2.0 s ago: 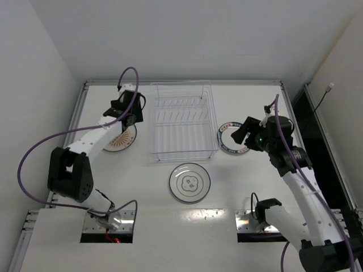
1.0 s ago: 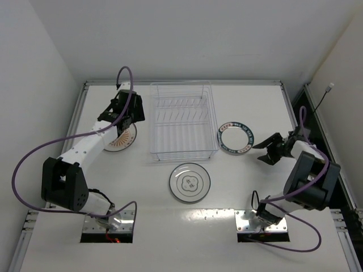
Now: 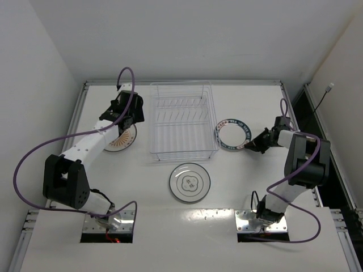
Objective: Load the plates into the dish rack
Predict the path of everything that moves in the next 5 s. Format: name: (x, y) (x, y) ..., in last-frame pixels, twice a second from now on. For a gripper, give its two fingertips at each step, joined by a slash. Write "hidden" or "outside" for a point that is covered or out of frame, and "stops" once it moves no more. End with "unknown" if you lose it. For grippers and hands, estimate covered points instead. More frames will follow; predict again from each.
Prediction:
green-rimmed plate: (233, 134) (240, 129) (239, 131) (231, 138) (231, 139) (231, 138) (231, 138) (241, 135) (260, 146) (269, 157) (274, 152)
right gripper: (244, 145)/(246, 147) (252, 133)/(253, 135) (252, 135)/(254, 137) (244, 148)/(246, 150) (244, 147)/(246, 151) (244, 146)/(246, 151) (244, 143)/(246, 146) (255, 132)/(257, 134) (259, 117)/(261, 119) (259, 130)/(261, 133) (257, 145)/(262, 150)

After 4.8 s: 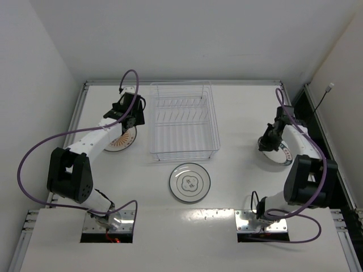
green-rimmed plate: (275, 151) (273, 153) (271, 155) (270, 154) (270, 154) (269, 154) (268, 152) (262, 144) (256, 132) (242, 103) (221, 89)
right gripper: (259, 147)/(261, 150) (253, 141)/(264, 149) (250, 133)/(268, 144) (261, 132)/(278, 147) (269, 142)/(288, 158) (279, 154)/(295, 165) (276, 158)/(285, 168) (270, 154)/(274, 160) (266, 140)/(268, 143) (253, 111)/(255, 114) (230, 93)/(233, 96)

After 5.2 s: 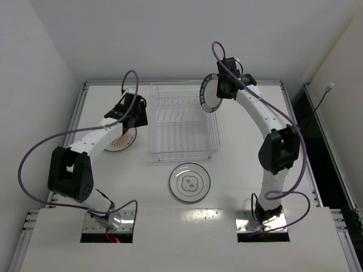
green-rimmed plate: (212, 93) (206, 91) (209, 97) (205, 99) (204, 103) stops
white plate with thin dark rim: (189, 182) (189, 182) (189, 182) (189, 182) (189, 182) (189, 182) (189, 182) (189, 182) (188, 176) (202, 152) (211, 98)
left gripper: (145, 124)/(122, 121) (145, 124)/(122, 121) (144, 124)/(121, 121) (143, 124)/(121, 122) (143, 125)/(121, 122) (145, 122)/(123, 119) (150, 119)/(129, 116) (152, 119)/(131, 117) (151, 119)/(130, 117) (142, 119)/(119, 117) (138, 118)/(111, 117)
right gripper: (217, 94)/(220, 96) (205, 94)/(208, 95) (206, 99)/(210, 100) (202, 102)/(208, 103) (204, 116)/(219, 116) (212, 166)/(229, 170) (207, 179)/(218, 187) (204, 182)/(210, 188) (204, 179)/(206, 181) (220, 155)/(222, 158) (219, 109)/(221, 110)

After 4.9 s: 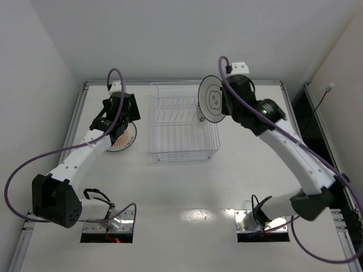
white plate with thin dark rim: (213, 99) (204, 94) (196, 97) (195, 96) (197, 95) (198, 104) stops
orange sunburst plate: (117, 134) (117, 134) (117, 134) (117, 134) (117, 134) (117, 134) (117, 134) (117, 134) (117, 134) (118, 133) (122, 129)
left gripper: (138, 118)/(111, 117) (138, 118)/(111, 117) (138, 119)/(112, 118) (138, 120)/(112, 118) (138, 120)/(112, 118) (138, 121)/(112, 119) (137, 122)/(107, 120) (126, 129)/(98, 125) (110, 123)/(88, 139) (109, 131)/(96, 150) (109, 135)/(105, 141)
right gripper: (222, 110)/(225, 112) (203, 101)/(206, 103) (193, 103)/(196, 104) (190, 104)/(194, 105) (192, 104)/(196, 105) (193, 108)/(196, 109) (190, 104)/(214, 102) (199, 101)/(212, 103) (204, 95)/(216, 102) (208, 86)/(215, 97) (213, 85)/(219, 94)

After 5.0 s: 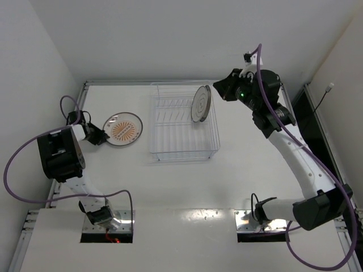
orange sunburst plate: (123, 129) (121, 122) (130, 110) (137, 105) (147, 108) (159, 105) (176, 95) (193, 96) (194, 102) (192, 104) (191, 104)
left gripper: (109, 135)/(105, 141) (108, 128)/(105, 131) (114, 118)/(112, 120) (122, 115)/(120, 117) (130, 115)/(128, 118) (134, 114)/(130, 115) (134, 112)/(126, 110) (123, 116)/(116, 113) (121, 118)/(115, 115) stops
right gripper: (213, 84)/(220, 94) (207, 88)/(212, 93) (193, 97)/(196, 100) (179, 105)/(182, 108) (169, 112)/(173, 115) (175, 109)/(178, 112) (192, 100)/(195, 103) (193, 106)/(196, 108) (189, 111)/(193, 111) (187, 110)/(190, 111) (189, 100)/(207, 99)

